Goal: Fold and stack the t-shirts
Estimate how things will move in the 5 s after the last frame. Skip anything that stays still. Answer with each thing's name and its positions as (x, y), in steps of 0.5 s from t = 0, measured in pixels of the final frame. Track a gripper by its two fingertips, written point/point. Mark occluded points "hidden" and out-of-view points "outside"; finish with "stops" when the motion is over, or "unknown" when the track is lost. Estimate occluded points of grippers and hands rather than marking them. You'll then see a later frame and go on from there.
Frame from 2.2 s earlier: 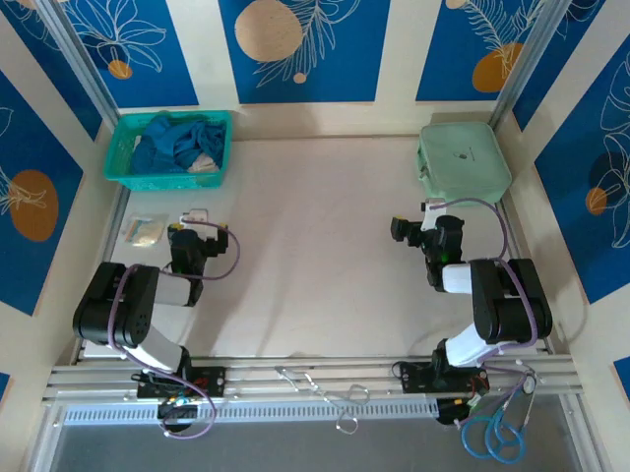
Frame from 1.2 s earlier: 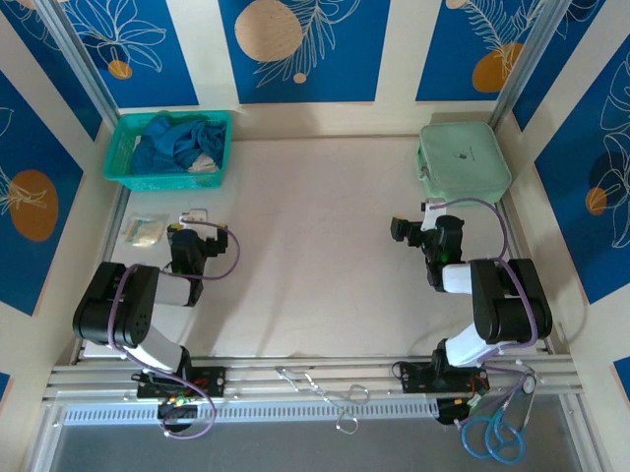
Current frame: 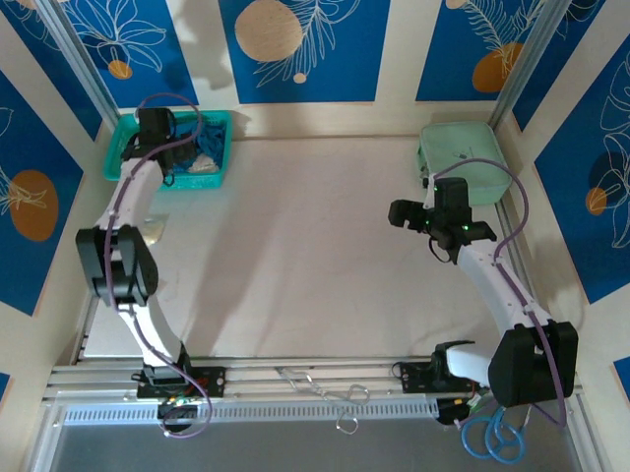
blue t-shirt: (177, 146) (177, 146) (178, 146) (199, 144) (265, 223) (304, 275) (309, 272) (309, 272) (309, 272) (305, 269) (299, 265)
robot's left gripper: (148, 158)/(183, 147) (162, 151)/(192, 144) (180, 151)/(180, 150) (174, 113)/(175, 112) (256, 193)/(257, 193) (310, 240)/(310, 240) (304, 236)/(335, 243) (262, 253)/(299, 259) (227, 281)/(255, 272) (259, 270)/(270, 265) (251, 235)/(251, 235)
robot's right gripper: (397, 211)/(430, 215) (385, 224)/(416, 226) (377, 222)/(405, 223) (396, 189)/(432, 206) (416, 168)/(445, 201) (418, 157)/(447, 191) (387, 204)/(418, 220) (367, 253)/(392, 261) (307, 282)/(331, 280) (300, 269)/(308, 267) (291, 247)/(292, 247)

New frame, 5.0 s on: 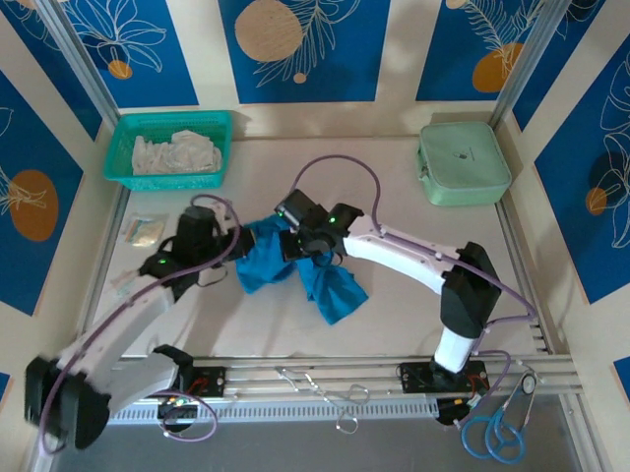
blue t-shirt: (299, 265) (293, 237) (300, 256) (301, 262) (301, 262) (295, 261) (285, 257) (275, 254) (289, 258) (304, 263) (304, 264)
robot's left gripper: (252, 237)/(252, 237) (241, 236)/(242, 236) (292, 256)/(301, 255) (280, 241)/(309, 241) (238, 268)/(264, 258) (251, 268)/(259, 264) (265, 236)/(266, 236) (248, 228)/(248, 228) (315, 273)/(346, 285) (229, 281)/(266, 283) (238, 284)/(266, 279)
robot's right gripper: (292, 248)/(293, 247) (300, 196)/(301, 196) (331, 207)/(347, 208) (326, 274)/(346, 278) (302, 298)/(324, 309) (314, 291)/(321, 295) (327, 246)/(327, 246) (318, 202)/(318, 202) (361, 197)/(362, 197) (370, 207)/(370, 207) (371, 219)/(372, 219)

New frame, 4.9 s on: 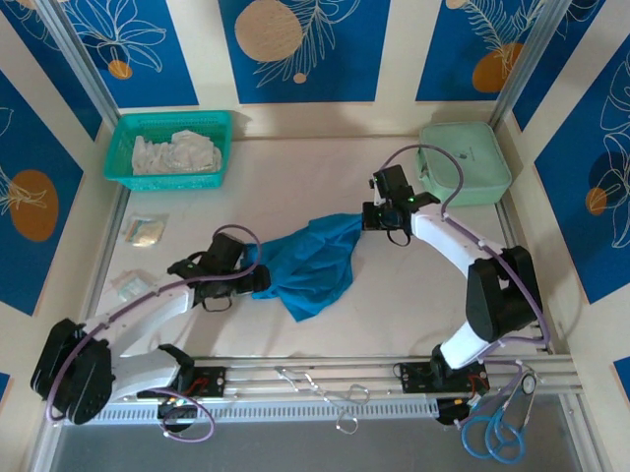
blue t-shirt: (304, 264) (301, 268) (299, 256) (298, 242) (300, 237) (303, 232) (303, 231) (315, 239) (334, 246) (337, 240) (337, 240)
robot's left gripper: (234, 285)/(263, 279) (250, 271)/(250, 271) (225, 248)/(225, 248) (243, 193)/(243, 193) (258, 162)/(287, 180) (243, 202)/(274, 216) (266, 232)/(277, 236) (283, 268)/(284, 269) (323, 270)/(346, 275) (254, 246)/(283, 245) (262, 240)/(286, 238)
robot's right gripper: (371, 219)/(372, 219) (377, 223)/(378, 223) (389, 222)/(389, 222) (395, 193)/(395, 193) (386, 193)/(394, 194) (367, 228)/(383, 231) (360, 235)/(370, 238) (368, 212)/(376, 215) (368, 190)/(377, 192) (371, 220)/(382, 224) (357, 287)/(369, 290)

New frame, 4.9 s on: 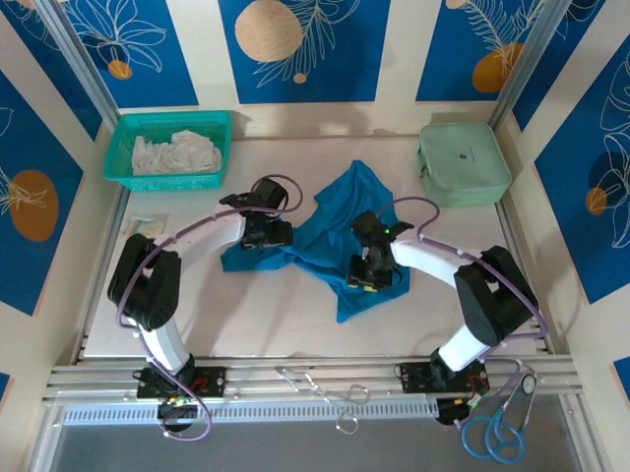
blue t-shirt: (337, 240) (337, 240) (331, 234) (341, 235) (348, 236) stops
robot's left gripper: (258, 242)/(284, 240) (280, 224)/(281, 224) (270, 175)/(270, 175) (266, 163)/(279, 161) (253, 169)/(288, 169) (222, 227)/(259, 225) (203, 244)/(242, 242) (197, 251)/(235, 250) (195, 254)/(227, 255) (242, 261)/(272, 267) (310, 267)/(331, 266)
robot's right gripper: (355, 283)/(367, 286) (369, 285)/(377, 288) (379, 285)/(380, 285) (409, 288)/(409, 289) (382, 267)/(397, 274) (307, 261)/(323, 255) (297, 254)/(307, 249) (304, 253)/(305, 253) (317, 219)/(318, 219) (323, 211)/(332, 212) (355, 221)/(370, 222)

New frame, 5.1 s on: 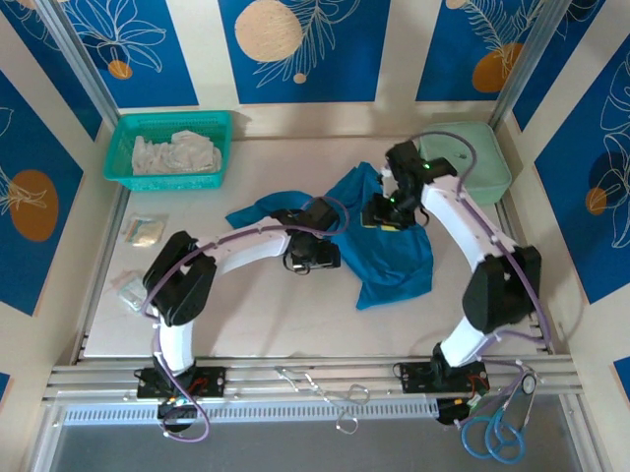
blue t-shirt: (348, 233) (348, 233) (348, 233) (333, 241) (321, 246) (314, 243) (308, 240) (303, 237) stops
robot's left gripper: (312, 266)/(332, 264) (316, 257)/(331, 255) (313, 258)/(313, 258) (257, 253)/(258, 253) (201, 274)/(202, 274) (206, 275)/(206, 275) (209, 274)/(210, 274) (211, 278)/(211, 277) (216, 277)/(216, 277) stops
robot's right gripper: (367, 225)/(383, 227) (384, 246)/(398, 249) (390, 247)/(403, 251) (383, 279)/(397, 285) (383, 311)/(402, 319) (396, 304)/(396, 304) (371, 235)/(372, 235) (341, 221)/(352, 222) (362, 258)/(373, 261) (340, 238)/(341, 238) (326, 244)/(340, 245)

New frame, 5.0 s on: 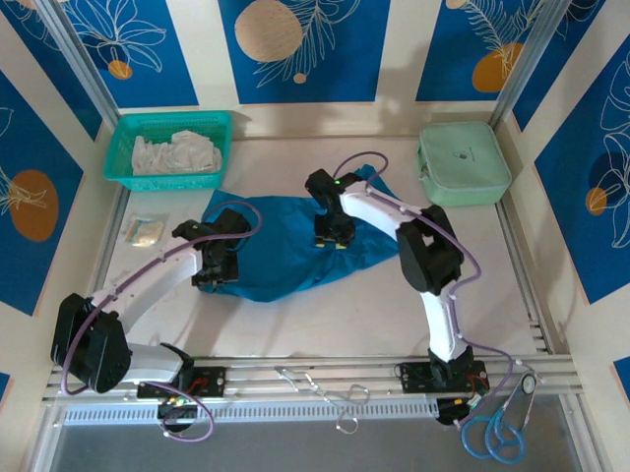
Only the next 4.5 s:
blue t-shirt: (303, 237) (303, 237) (303, 237) (303, 237) (303, 237) (304, 238) (307, 240) (315, 249) (318, 254) (319, 256)
robot's left gripper: (216, 277)/(216, 277) (217, 278)/(218, 278) (217, 278)/(217, 278) (217, 278)/(218, 278) (217, 278)/(218, 278) (217, 278)/(217, 278) (216, 279)/(217, 279) (218, 281)/(219, 281) (220, 289)/(221, 289) (216, 304)/(216, 304)
robot's right gripper: (326, 244)/(339, 245) (357, 253)/(368, 256) (354, 254)/(364, 258) (353, 245)/(362, 248) (353, 252)/(361, 254) (358, 252)/(358, 252) (396, 270)/(397, 270) (425, 297)/(425, 298) (425, 318)/(427, 319) (405, 276)/(420, 281)

